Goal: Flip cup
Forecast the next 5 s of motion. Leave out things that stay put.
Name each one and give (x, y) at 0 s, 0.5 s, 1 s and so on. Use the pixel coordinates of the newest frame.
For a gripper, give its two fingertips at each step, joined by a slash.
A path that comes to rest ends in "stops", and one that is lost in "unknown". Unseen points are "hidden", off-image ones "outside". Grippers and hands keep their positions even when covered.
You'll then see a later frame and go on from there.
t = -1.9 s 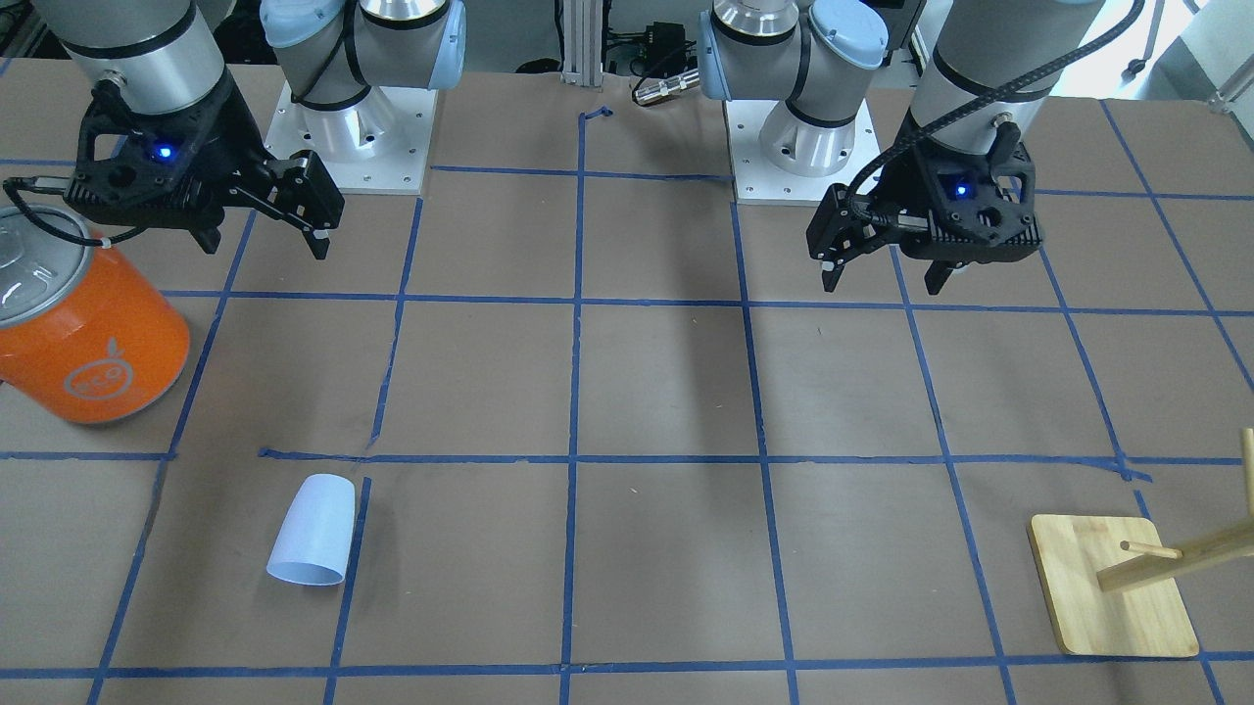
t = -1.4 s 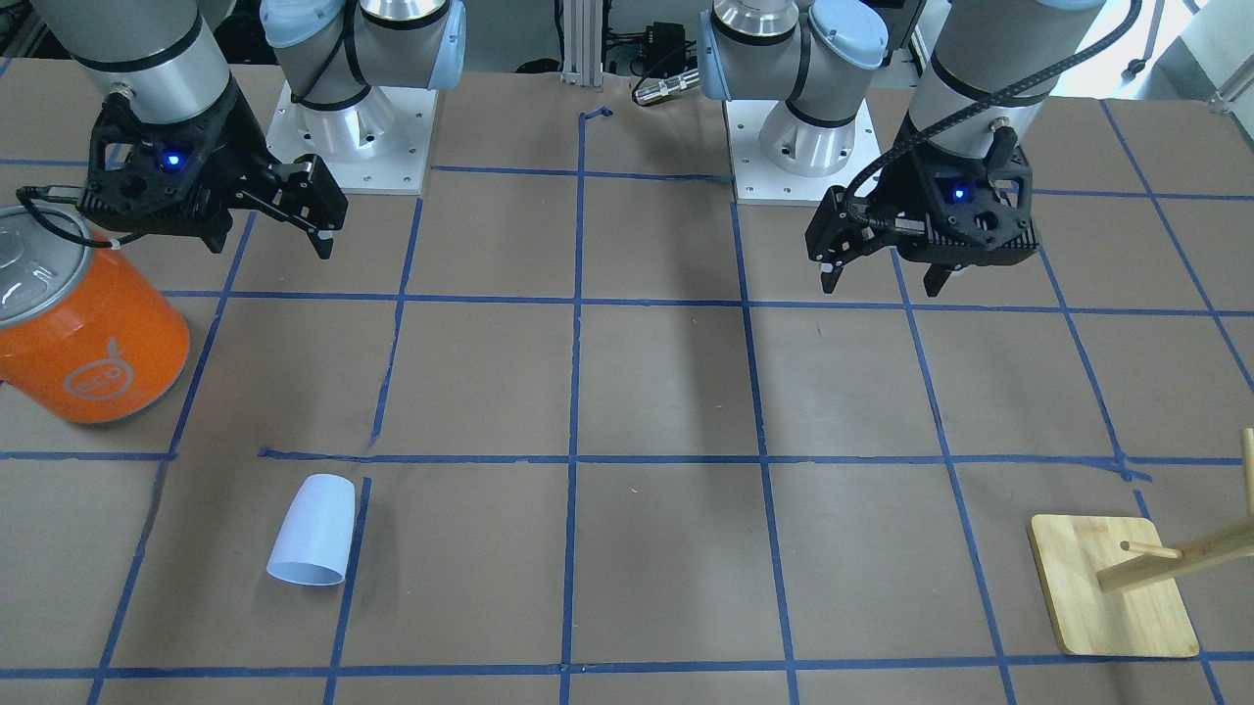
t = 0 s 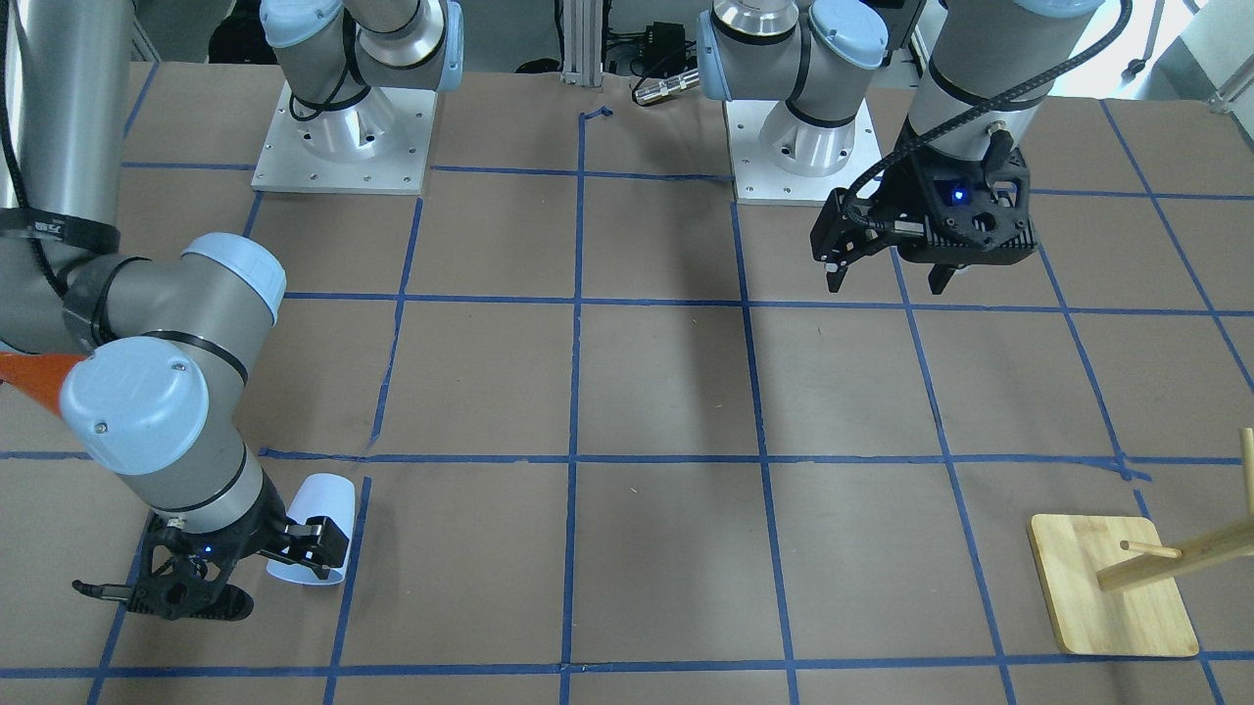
light blue cup: (313, 531) (313, 531) (313, 531) (313, 531) (320, 528) (326, 524) (333, 521) (452, 495) (582, 467) (601, 464) (604, 465)
robot's left gripper: (928, 291)/(835, 288) (928, 291)/(836, 288) (929, 291)/(837, 288) (931, 293)/(838, 290) (927, 294)/(835, 291) (928, 295)/(837, 292) (948, 302)/(854, 302) (1008, 301)/(915, 306) (1056, 292)/(965, 295) stops
robot's right gripper: (315, 570)/(226, 564) (336, 564)/(251, 561) (341, 556)/(258, 554) (346, 554)/(264, 552) (347, 554)/(266, 553) (341, 555)/(271, 554) (373, 539)/(298, 544) (508, 491)/(437, 515) (609, 446)/(562, 495) (633, 439)/(615, 495) (631, 441)/(621, 497)

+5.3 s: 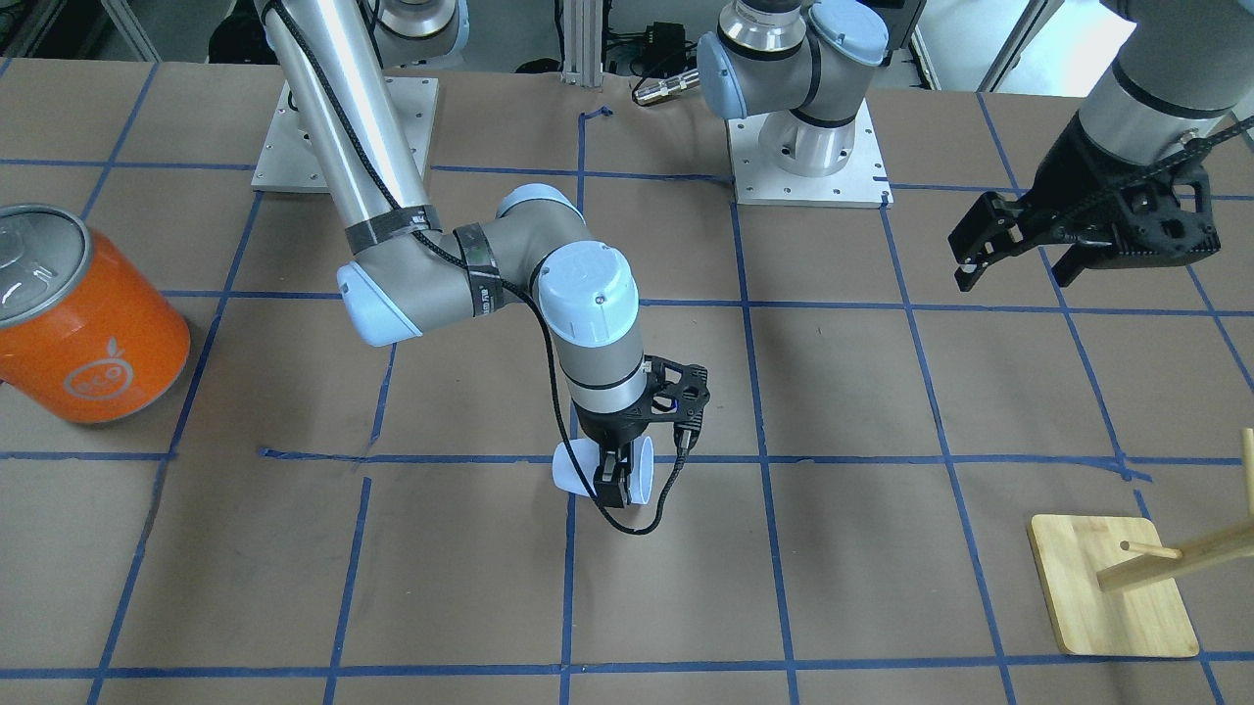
light blue cup: (604, 466) (607, 470) (611, 473) (611, 474) (611, 474) (611, 474) (611, 474) (611, 474) (610, 476) (610, 477) (625, 483)
robot's left gripper: (1050, 285)/(962, 288) (1042, 284)/(956, 287) (1033, 272)/(947, 275) (1024, 283)/(941, 285) (954, 320)/(874, 327) (818, 408)/(745, 403) (736, 460)/(666, 449) (692, 478)/(626, 467) (660, 472)/(606, 463) (644, 465)/(591, 458) (622, 467)/(595, 464)
robot's right gripper: (630, 442)/(620, 498) (622, 437)/(611, 502) (615, 425)/(597, 492) (551, 399)/(499, 464) (424, 341)/(338, 395) (334, 226)/(232, 260) (302, 214)/(192, 225) (301, 218)/(190, 227) (301, 223)/(192, 222) stops

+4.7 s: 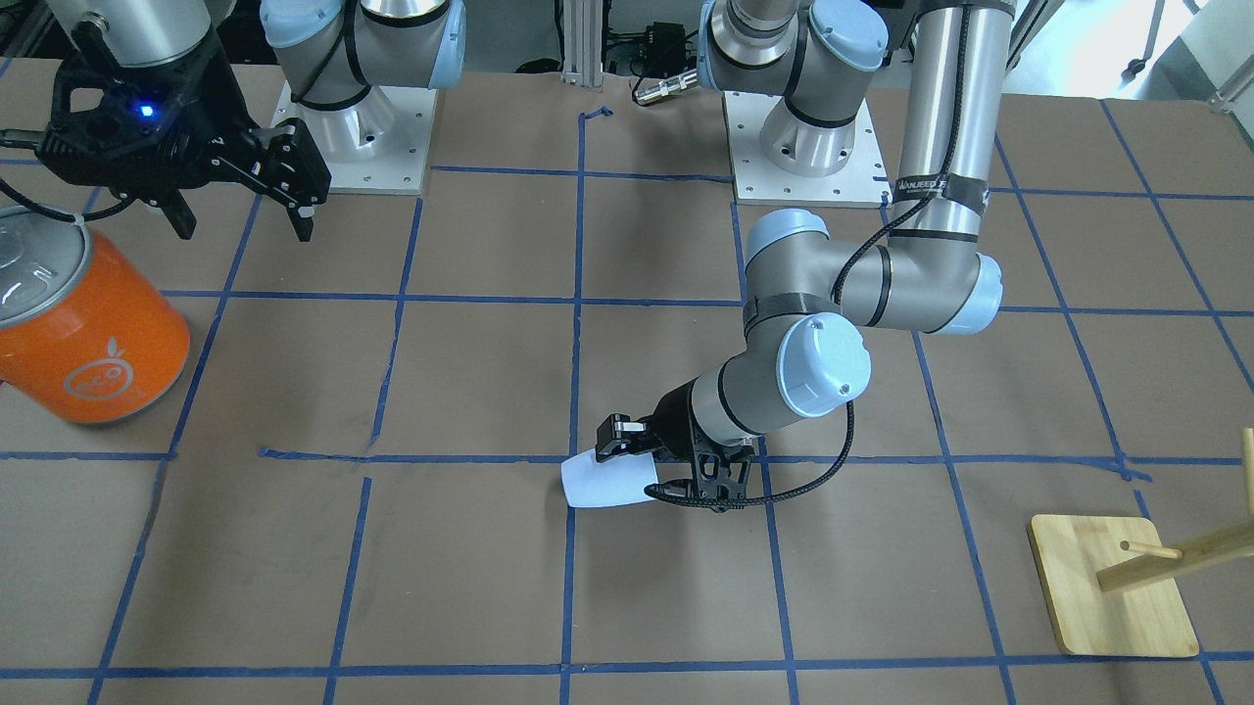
light blue cup: (609, 478) (635, 487) (664, 496) (750, 511) (836, 525) (877, 537) (885, 547) (893, 551) stops
robot's left gripper: (633, 465)/(590, 459) (624, 471)/(598, 469) (653, 493)/(640, 494) (702, 497)/(697, 498) (788, 513)/(783, 513) (856, 546)/(851, 546) (863, 562)/(858, 563) (867, 566)/(861, 567) (902, 540)/(842, 543) (948, 421)/(856, 424) (932, 312)/(839, 310)

